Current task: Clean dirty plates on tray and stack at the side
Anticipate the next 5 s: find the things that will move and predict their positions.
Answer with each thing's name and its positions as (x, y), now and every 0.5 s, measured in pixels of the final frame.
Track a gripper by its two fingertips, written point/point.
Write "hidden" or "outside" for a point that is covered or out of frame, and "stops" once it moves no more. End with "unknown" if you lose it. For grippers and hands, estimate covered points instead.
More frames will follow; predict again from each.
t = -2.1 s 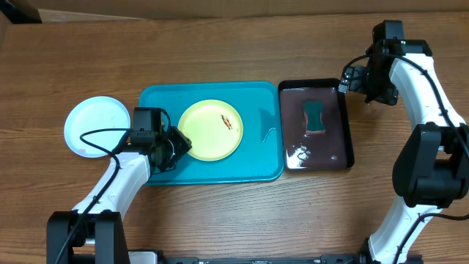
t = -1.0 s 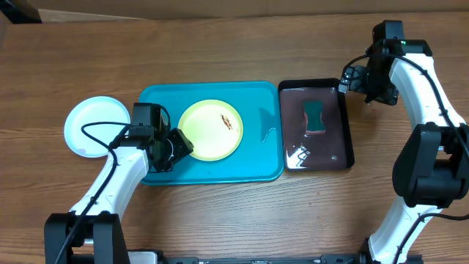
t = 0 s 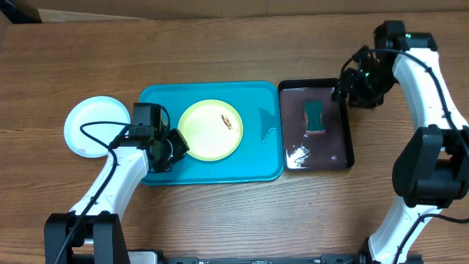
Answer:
green and pink sponge: (314, 117) (314, 117) (314, 117) (314, 118) (314, 118) (315, 118) (316, 117) (316, 118) (315, 119) (315, 117) (322, 106)
robot's right gripper: (332, 100)/(345, 104) (304, 109)/(325, 109) (305, 129)/(327, 128) (302, 129)/(328, 127) (300, 121)/(327, 120) (296, 111)/(325, 110) (301, 116)/(323, 115) (305, 118)/(324, 117) (307, 118)/(322, 118) (315, 124)/(316, 124) (324, 109)/(324, 109)

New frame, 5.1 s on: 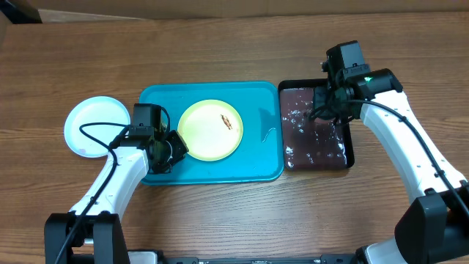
green and pink sponge: (323, 103) (331, 92) (335, 85) (338, 79) (333, 81) (328, 86) stops
robot's left gripper: (180, 154)/(182, 152) (180, 154)/(182, 152) (180, 154)/(182, 152) (180, 154)/(182, 152) (174, 150)/(182, 145) (174, 148)/(182, 143) (174, 147)/(182, 141) (178, 144)/(186, 138) (178, 149)/(186, 143) (178, 148)/(185, 144) (182, 147)/(186, 144)
robot's right gripper: (325, 107)/(325, 107) (327, 99)/(327, 99) (339, 83)/(339, 82) (338, 82)/(339, 82) (333, 85)/(334, 85) (327, 89)/(328, 89) stops

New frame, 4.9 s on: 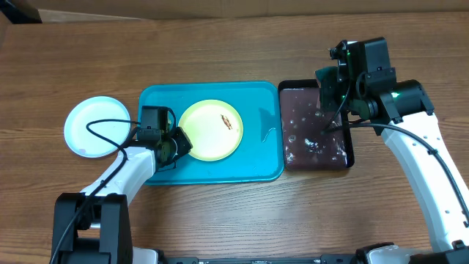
green and pink sponge: (327, 88) (327, 88) (321, 108) (309, 112) (264, 89) (242, 105) (228, 114) hidden hidden (227, 140) (231, 128)
robot's right gripper: (327, 91)/(328, 91) (327, 92)/(328, 92) (321, 120)/(321, 120) (321, 106)/(321, 106) (252, 100)/(252, 100) (237, 120)/(237, 120) (236, 119)/(236, 119) (241, 117)/(241, 117) (241, 118)/(242, 118) (237, 129)/(237, 129) (215, 155)/(215, 155)

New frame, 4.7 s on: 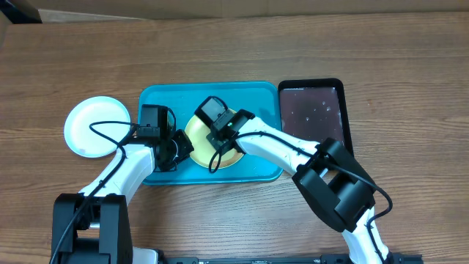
yellow plate: (216, 136) (216, 136) (216, 136) (216, 136) (216, 137) (214, 131) (222, 99) (254, 87) (289, 84) (306, 89) (311, 97)
green and pink sponge: (227, 140) (234, 120) (275, 115) (316, 119) (314, 124) (314, 124) (314, 124) (314, 124) (314, 124) hidden hidden
robot's left gripper: (188, 151)/(188, 151) (187, 151)/(187, 151) (185, 153)/(191, 149) (183, 153)/(191, 148) (181, 152)/(189, 147) (185, 146)/(185, 146) (187, 106)/(187, 106) (225, 84)/(225, 84) (251, 82)/(251, 82) (270, 87)/(270, 87) (291, 92)/(291, 93)
robot's right gripper: (225, 139)/(226, 139) (214, 144)/(214, 144) (292, 106)/(292, 105) (307, 125)/(324, 124) (329, 95)/(352, 100) (342, 91)/(375, 102) stops

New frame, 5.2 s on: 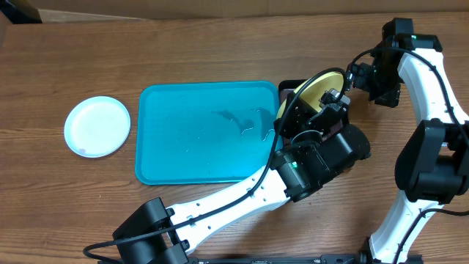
yellow plate: (311, 100) (309, 106) (274, 109) (179, 93) (93, 111) (89, 119) (95, 125) stops
robot's left gripper: (290, 93)/(290, 93) (287, 94)/(287, 94) (258, 108)/(258, 108) (149, 111)/(149, 111) (67, 139)/(67, 139) (68, 144)/(68, 144) (78, 143)/(90, 123) (139, 119)/(166, 103) (172, 117)/(201, 107) stops
robot's right gripper: (342, 91)/(375, 102) (342, 91)/(375, 102) (342, 91)/(375, 102) (342, 91)/(375, 102) (342, 91)/(375, 102) (342, 91)/(375, 102) (342, 91)/(375, 102) (342, 91)/(375, 102) (342, 91)/(375, 102) (342, 91)/(375, 102) (324, 74)/(361, 80)

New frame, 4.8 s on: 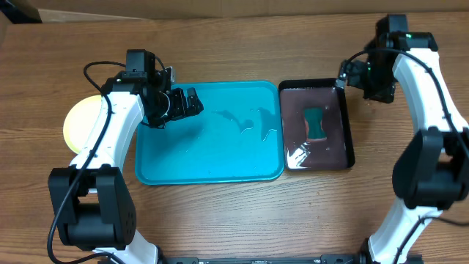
robot's left gripper: (172, 117)/(201, 107) (172, 117)/(201, 107) (172, 117)/(201, 107) (172, 117)/(201, 107) (172, 117)/(201, 107) (172, 117)/(201, 107) (172, 117)/(201, 107) (172, 117)/(201, 107) (172, 117)/(201, 107) (167, 105)/(200, 98) (118, 112)/(167, 116)
robot's right gripper: (336, 87)/(369, 97) (314, 73)/(358, 70) (393, 124)/(457, 105) (362, 149)/(417, 129) (339, 153)/(383, 136) (329, 154)/(367, 142) (333, 153)/(371, 145) stops

